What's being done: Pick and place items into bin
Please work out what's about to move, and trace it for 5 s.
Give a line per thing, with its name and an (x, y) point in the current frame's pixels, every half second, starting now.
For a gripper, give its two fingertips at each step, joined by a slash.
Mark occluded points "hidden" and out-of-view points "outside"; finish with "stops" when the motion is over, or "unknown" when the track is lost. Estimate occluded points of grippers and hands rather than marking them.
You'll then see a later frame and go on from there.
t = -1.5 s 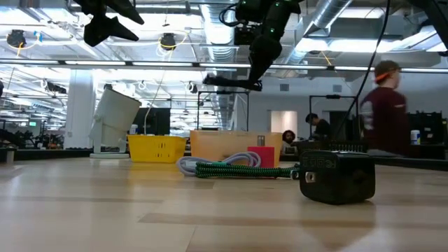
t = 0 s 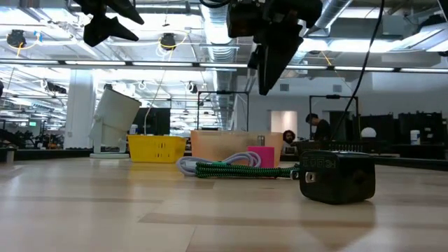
green braided cable: (260, 170) (260, 170) (260, 170) (265, 166) (287, 143) (295, 117) (242, 78) (222, 83) (221, 102) hidden hidden
robot's right gripper: (268, 89)/(264, 95) (272, 100)/(267, 105) (280, 127)/(275, 131) (281, 174)/(276, 175) (285, 185)/(282, 185) (300, 104)/(300, 105) (222, 59)/(222, 59) (219, 82)/(219, 83) (214, 97)/(218, 105) (215, 91)/(219, 101) (229, 104)/(228, 109)

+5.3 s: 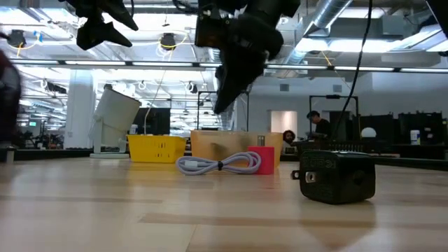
white coiled cable: (218, 164) (218, 164) (218, 164) (218, 164) (218, 164) (218, 164) (218, 164) (218, 164) (212, 164) (204, 145) (214, 119)
robot's right gripper: (219, 111)/(217, 113) (217, 116)/(215, 118) (211, 113)/(209, 115) (223, 136)/(221, 137) (224, 141)/(222, 143) (225, 141)/(221, 142) (225, 141)/(221, 141) (222, 139)/(216, 139) (216, 175)/(212, 172) (213, 153)/(213, 153) (220, 119)/(219, 119)

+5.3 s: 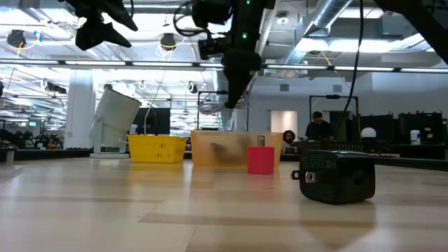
robot's left gripper: (131, 46)/(137, 32) (131, 46)/(136, 32) (131, 46)/(136, 32) (131, 46)/(136, 32) (133, 49)/(139, 36) (135, 63)/(143, 51) (165, 0)/outside outside outside outside outside
robot's right gripper: (231, 108)/(231, 108) (237, 112)/(239, 111) (260, 105)/(262, 105) (280, 90)/(283, 90) (301, 67)/(310, 64) outside outside outside (400, 2)/(392, 8) (397, 12)/(377, 28) (410, 22)/(387, 36)

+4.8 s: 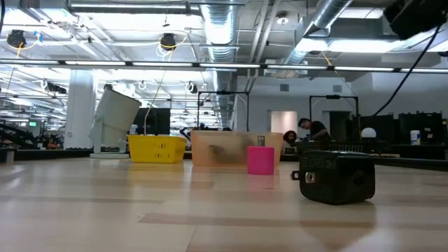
robot's right gripper: (420, 13)/(395, 29) (401, 51)/(383, 63) (390, 96)/(375, 100) (391, 99)/(371, 105) (402, 142)/(373, 144) (427, 148)/(370, 149) outside/(388, 185) (428, 167)/(362, 167) (385, 178)/(337, 173) (401, 182)/(346, 173) (377, 174)/(326, 165)

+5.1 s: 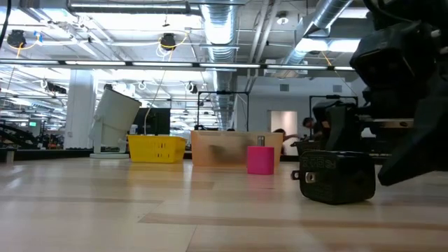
black wall charger: (336, 177) (336, 177) (336, 177) (336, 177) (336, 177) (336, 177) (336, 177) (336, 177) (327, 176) (318, 174) (309, 173)
robot's right gripper: (378, 180)/(326, 170) (398, 191)/(337, 179) (400, 219)/(329, 201) (388, 212)/(318, 194) (387, 212)/(318, 193) (382, 208)/(313, 189) (377, 207)/(311, 189) (370, 205)/(307, 188) (361, 202)/(305, 187) (349, 202)/(316, 193) (323, 195)/(299, 190)

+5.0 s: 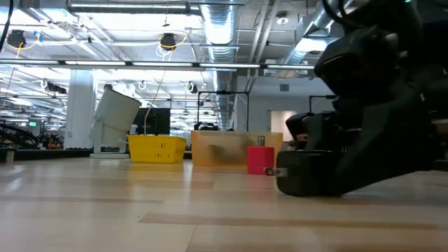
black wall charger: (309, 173) (225, 120) (190, 85) (169, 46) hidden hidden hidden hidden hidden hidden hidden
robot's right gripper: (323, 195)/(299, 190) (237, 135)/(227, 141) (197, 95)/(193, 104) (176, 56)/(175, 68) (153, 7)/(155, 19) outside outside outside stops

